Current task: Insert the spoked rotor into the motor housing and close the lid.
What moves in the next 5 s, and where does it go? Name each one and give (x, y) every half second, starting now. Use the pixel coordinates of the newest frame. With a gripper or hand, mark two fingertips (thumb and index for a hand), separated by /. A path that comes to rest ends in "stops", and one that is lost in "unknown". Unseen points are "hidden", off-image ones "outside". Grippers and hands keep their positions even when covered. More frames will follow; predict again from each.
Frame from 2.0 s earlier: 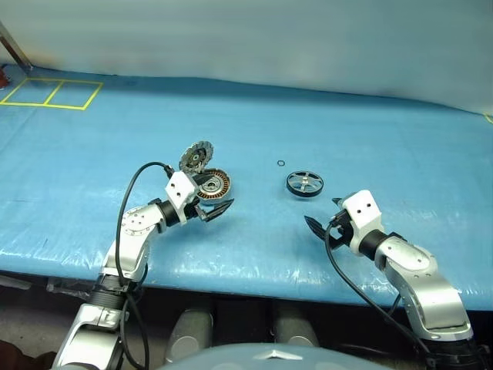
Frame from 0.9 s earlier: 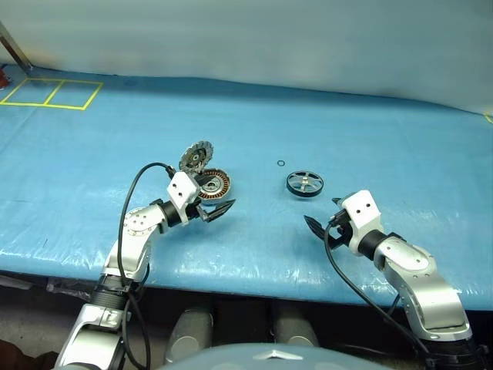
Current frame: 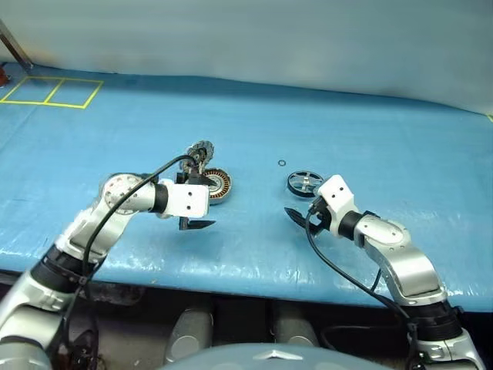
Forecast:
motor housing with copper coils: (213, 186) (210, 185) (210, 185) (211, 185) (212, 185) (213, 186) (219, 187) (226, 190) stops
round notched lid: (196, 157) (194, 157) (194, 157) (195, 157) (197, 157) (200, 157) (212, 158) (233, 163) (238, 163) stops
left gripper: (218, 184)/(216, 222) (224, 179)/(198, 203) (230, 183)/(200, 206) (225, 182)/(200, 203) (225, 181)/(200, 200) (224, 180)/(200, 197) (232, 182)/(206, 197) (242, 188)/(210, 197) (246, 190)/(212, 199) stops
right gripper: (284, 207)/(311, 190) (288, 210)/(314, 191) (293, 209)/(320, 190) (293, 210)/(319, 190) (292, 210)/(319, 190) (292, 210)/(318, 190) (293, 211)/(318, 192) (295, 215)/(320, 196) stops

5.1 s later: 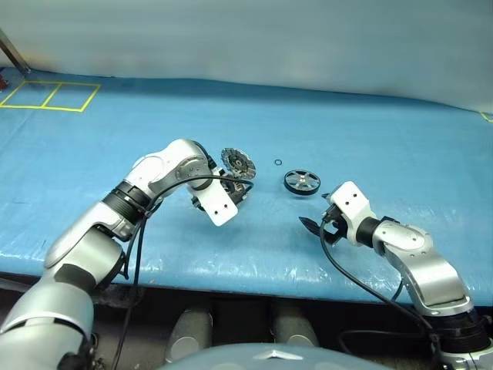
round notched lid: (238, 163) (236, 164) (235, 164) (233, 164) (232, 163) (232, 162) (232, 161) (232, 161) (233, 161) (231, 162) (225, 166)
left gripper: (246, 194)/(213, 199) (245, 194)/(212, 199) (244, 194)/(211, 199) (243, 194)/(210, 200) (242, 193)/(209, 200) (241, 192)/(209, 200) (240, 191)/(208, 201) (239, 192)/(208, 202) (241, 190)/(209, 199) (243, 189)/(210, 200) (241, 192)/(209, 210)
right gripper: (298, 217)/(321, 195) (298, 217)/(320, 195) (297, 219)/(318, 196) (296, 220)/(317, 196) (296, 221)/(316, 196) (297, 223)/(315, 197) (297, 224)/(314, 198) (297, 226)/(314, 199) (296, 225)/(314, 199) (289, 223)/(307, 198) (274, 222)/(292, 197)

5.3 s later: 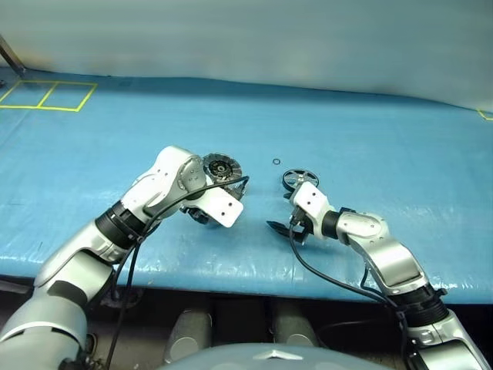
motor housing with copper coils: (220, 200) (223, 205) (226, 209) (228, 210) (230, 210) (230, 210) (228, 211) (226, 211) stops
round notched lid: (222, 168) (224, 171) (228, 174) (233, 176) (238, 177) (238, 177) (236, 178) (233, 178) stops
left gripper: (240, 193)/(208, 216) (243, 195)/(213, 221) (243, 196)/(217, 226) (234, 194)/(219, 229) (226, 192)/(222, 231) (222, 179)/(233, 208) (211, 177)/(228, 199) (207, 177)/(226, 198) (208, 179)/(228, 199) stops
right gripper: (266, 221)/(283, 196) (267, 230)/(282, 203) (268, 233)/(284, 205) (270, 223)/(288, 199) (271, 214)/(292, 193) (265, 177)/(286, 163) (259, 159)/(281, 152) (260, 162)/(280, 155) (262, 163)/(277, 156) (264, 162)/(276, 157) (266, 162)/(275, 158)
human hand: outside outside outside outside outside outside (0, 185)/(24, 197) (1, 178)/(37, 203) (3, 172)/(41, 211) (3, 182)/(33, 217) (1, 196)/(20, 218)

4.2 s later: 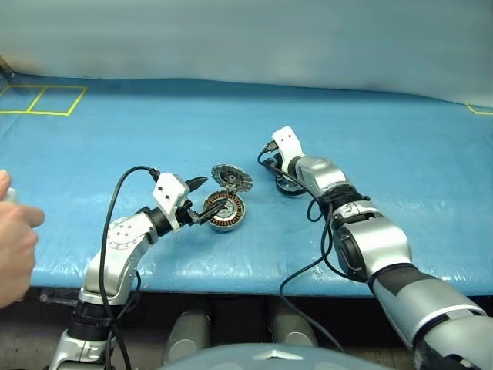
small black ring: (270, 162) (270, 162) (270, 162) (270, 162) (270, 162) (270, 164) (271, 173) (272, 191) (273, 208) (243, 208) (228, 208)
left gripper: (208, 179)/(228, 199) (209, 180)/(229, 200) (210, 181)/(230, 201) (210, 182)/(229, 201) (209, 183)/(228, 202) (207, 184)/(228, 202) (207, 183)/(227, 203) (208, 181)/(226, 203) (209, 179)/(225, 203) (210, 189)/(224, 215) (210, 198)/(223, 225)
right gripper: (263, 163)/(277, 156) (265, 162)/(275, 157) (267, 162)/(274, 158) (269, 162)/(273, 159) (267, 162)/(272, 159) (266, 165)/(271, 162) (268, 175)/(273, 170) (269, 193)/(274, 187) (270, 210)/(276, 204) (241, 212)/(246, 204) (227, 211)/(231, 203)
human hand: (4, 173)/(41, 217) (2, 187)/(28, 217) (1, 201)/(15, 218) (0, 209)/(13, 220) (1, 201)/(32, 225) (7, 197)/(45, 234) (14, 203)/(49, 240) outside outside outside outside

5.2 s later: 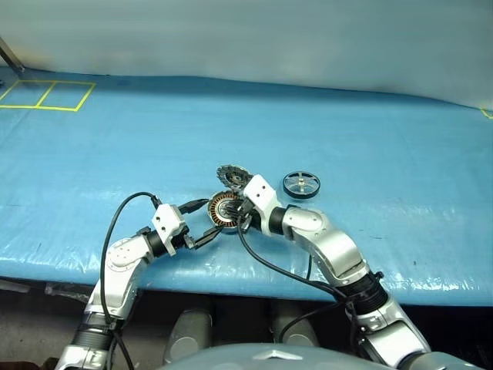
left gripper: (210, 200)/(223, 226) (209, 200)/(223, 226) (209, 201)/(223, 226) (207, 202)/(223, 226) (207, 202)/(223, 227) (207, 201)/(223, 224) (206, 199)/(222, 222) (214, 198)/(229, 223) (220, 198)/(234, 224) stops
right gripper: (226, 210)/(230, 203) (224, 210)/(229, 203) (224, 210)/(229, 203) (224, 210)/(229, 203) (224, 211)/(229, 203) (219, 214)/(232, 197) (228, 210)/(245, 193) (288, 198)/(299, 182) (300, 193)/(307, 178) (298, 191)/(303, 180) (295, 194)/(300, 187)

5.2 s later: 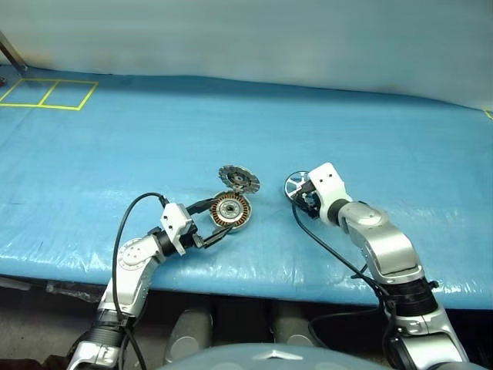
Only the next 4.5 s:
spoked rotor: (303, 188) (302, 187) (290, 202) (259, 210) (237, 208) (237, 206) (237, 207) (235, 205) (233, 202) (230, 209)
left gripper: (218, 200)/(234, 224) (216, 198)/(231, 224) (215, 200)/(230, 226) (213, 202)/(229, 227) (208, 203)/(223, 227) (207, 206)/(222, 230) stops
right gripper: (293, 196)/(299, 190) (297, 194)/(301, 187) (287, 211)/(293, 204) (258, 220)/(266, 212) (239, 218)/(245, 209) (238, 216)/(245, 207) (239, 217)/(246, 208) (237, 218)/(245, 205) (233, 225)/(250, 201) (230, 227)/(247, 201)

